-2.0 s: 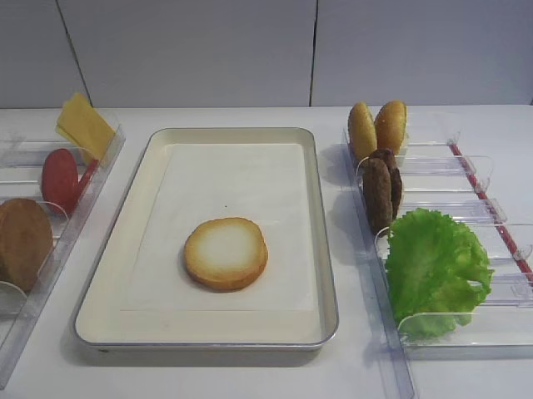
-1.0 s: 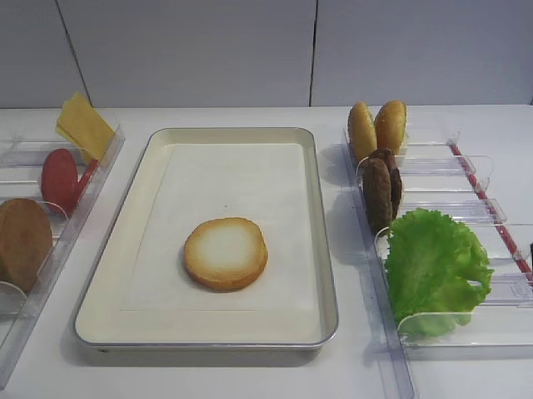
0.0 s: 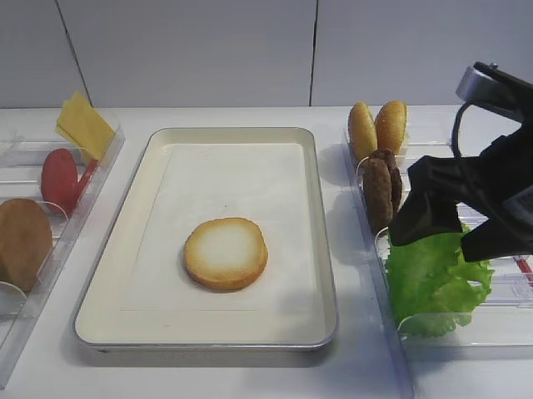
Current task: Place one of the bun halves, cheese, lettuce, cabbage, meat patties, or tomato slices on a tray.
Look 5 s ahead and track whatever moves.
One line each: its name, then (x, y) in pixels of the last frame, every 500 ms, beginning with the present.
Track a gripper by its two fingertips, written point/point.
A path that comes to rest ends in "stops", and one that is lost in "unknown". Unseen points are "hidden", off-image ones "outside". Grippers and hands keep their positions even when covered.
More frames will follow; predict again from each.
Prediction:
green lettuce leaf: (428, 269) (424, 269) (422, 268) (419, 257) (374, 220) (255, 227) (188, 217) (192, 247) (211, 253) (216, 244) (223, 244)
robot's right gripper: (404, 232)/(459, 246) (391, 229)/(438, 241) (406, 243)/(428, 250) (420, 236)/(426, 237) (376, 194)/(381, 196) (250, 215)/(255, 216) (185, 194)/(189, 196) (194, 229)/(199, 230) (224, 241)/(228, 241) (232, 234)/(237, 234) (238, 236)/(243, 236)

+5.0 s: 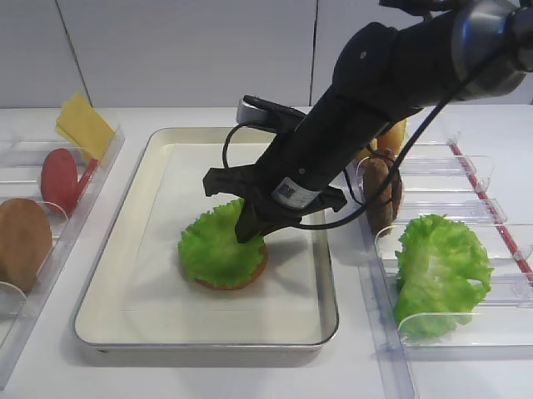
robot's right gripper: (238, 235)/(243, 235) (232, 236)/(249, 237) (228, 219)/(264, 218) (252, 198)/(291, 194) (251, 159)/(293, 156) (292, 100)/(343, 100) (445, 21)/(500, 25) outside outside stops

